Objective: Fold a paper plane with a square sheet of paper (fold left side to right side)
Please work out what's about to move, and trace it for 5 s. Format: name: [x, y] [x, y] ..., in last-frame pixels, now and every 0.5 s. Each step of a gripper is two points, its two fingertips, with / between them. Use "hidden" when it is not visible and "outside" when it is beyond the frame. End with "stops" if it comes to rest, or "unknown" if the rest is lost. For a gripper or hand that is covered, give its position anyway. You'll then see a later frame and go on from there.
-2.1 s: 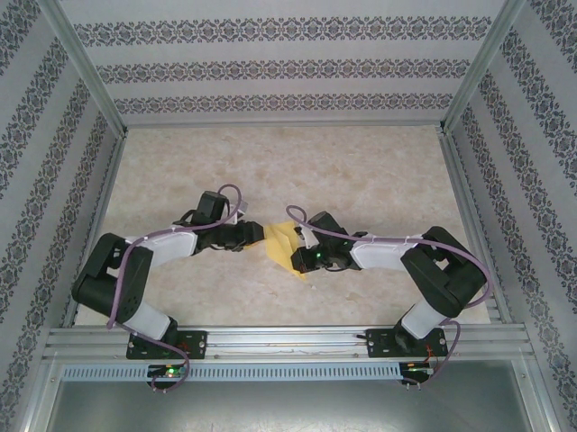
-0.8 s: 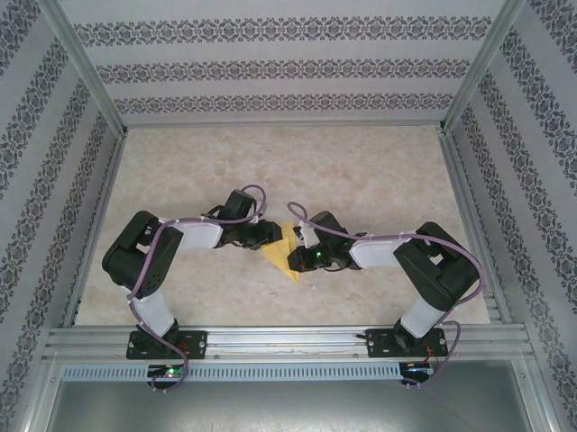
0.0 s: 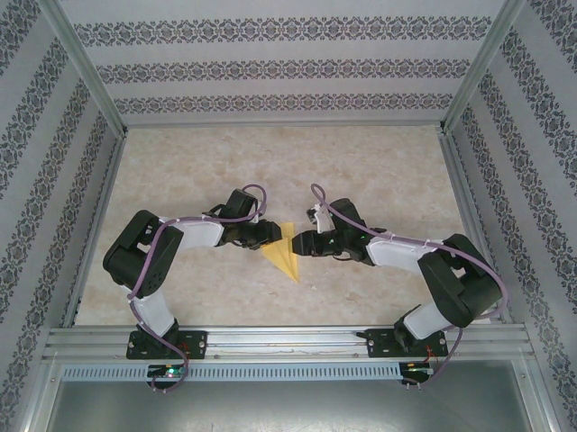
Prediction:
robot's left gripper: [272, 242]/[281, 238] [272, 242]/[281, 238] [272, 242]/[280, 239] [272, 242]/[280, 238] [272, 242]/[280, 238] [272, 242]/[280, 238] [271, 239]/[280, 235] [280, 233]/[283, 232] [287, 238]/[287, 238] [284, 241]/[284, 241] [283, 241]/[283, 241]

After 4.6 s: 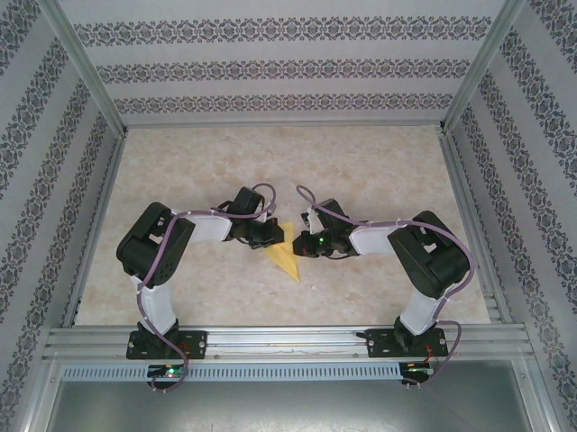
robot's right gripper: [293, 252]/[293, 252] [293, 252]/[293, 252] [291, 249]/[296, 249] [292, 247]/[292, 247] [286, 264]/[286, 264] [290, 272]/[290, 272] [291, 275]/[291, 275] [291, 277]/[291, 277] [296, 286]/[296, 286] [296, 277]/[296, 277] [285, 260]/[285, 260]

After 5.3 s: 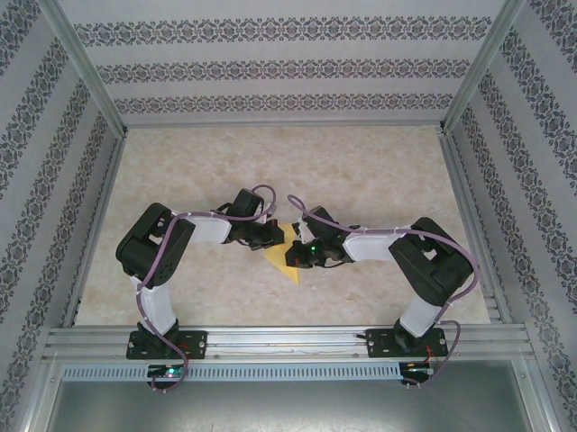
robot's left gripper: [283, 242]/[284, 242] [283, 242]/[284, 241] [283, 237]/[283, 237] [287, 248]/[288, 248] [287, 247]/[288, 247] [282, 237]/[282, 237] [276, 227]/[277, 227] [270, 216]/[271, 216] [268, 216]/[268, 216] [282, 237]/[282, 237] [281, 237]/[281, 237]

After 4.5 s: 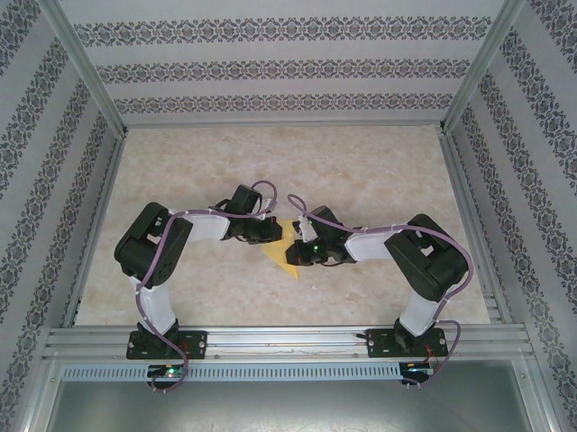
robot's left gripper: [282, 237]/[282, 237] [281, 237]/[281, 237] [281, 237]/[281, 237] [281, 237]/[281, 237] [281, 237]/[281, 237] [281, 237]/[281, 237] [281, 237]/[281, 237] [280, 233]/[282, 232] [260, 207]/[268, 207] [239, 209]/[248, 208] [235, 204]/[246, 202]
robot's right gripper: [287, 261]/[287, 261] [286, 262]/[286, 262] [282, 255]/[282, 255] [283, 254]/[283, 254] [285, 258]/[285, 258] [288, 264]/[288, 264] [292, 271]/[292, 271] [299, 276]/[302, 276] [294, 252]/[305, 250] [288, 248]/[295, 246] [292, 239]/[292, 239]

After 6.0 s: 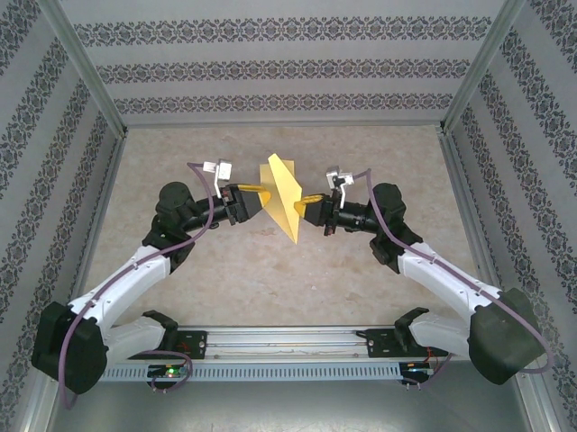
yellow paper: [281, 193] [282, 193] [282, 193] [282, 193] [282, 193] [284, 195] [286, 198] [289, 203] [295, 220] [291, 233] [290, 234]
robot's left gripper: [265, 190]/[270, 194] [277, 194]/[280, 196] [278, 194]/[278, 194] [278, 190]/[278, 190] [278, 189]/[278, 189] [278, 188]/[279, 188] [275, 190]/[277, 191] [232, 185]/[244, 190] [186, 195]/[205, 193] [186, 196]/[204, 194] [192, 197]/[211, 196]
robot's right gripper: [295, 205]/[295, 205] [290, 210]/[290, 210] [290, 210]/[291, 208] [306, 210]/[312, 200] [289, 226]/[297, 217] [287, 215]/[292, 209] [292, 212]/[293, 211] [299, 219]/[299, 219] [306, 230]/[306, 230] [293, 243]/[296, 241] [288, 247]/[302, 236]

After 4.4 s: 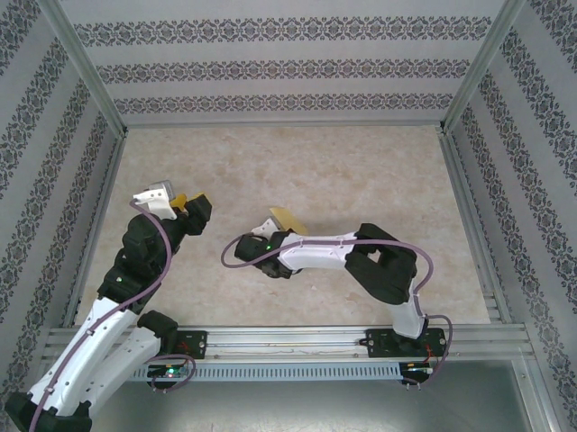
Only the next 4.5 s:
yellow paper: [291, 232] [290, 233] [289, 234] [289, 234] [289, 234] [289, 232] [288, 229] [287, 230] [286, 236] [285, 242]
robot's left gripper: [185, 196]/[204, 194] [190, 197]/[209, 195] [214, 203]/[229, 201] [248, 223]/[260, 220] [268, 225]/[278, 221] [279, 223]/[279, 223] [274, 215]/[274, 215] [276, 219]/[276, 219] [273, 225]/[273, 225] [271, 227]/[273, 228]
robot's right gripper: [295, 240]/[297, 239] [287, 249]/[298, 240] [309, 236]/[331, 229] [332, 230]/[362, 234] [340, 229]/[364, 238] [339, 228]/[357, 235] [319, 233]/[334, 236] [301, 232]/[310, 228] [296, 222]/[299, 220] [295, 218]/[295, 218]

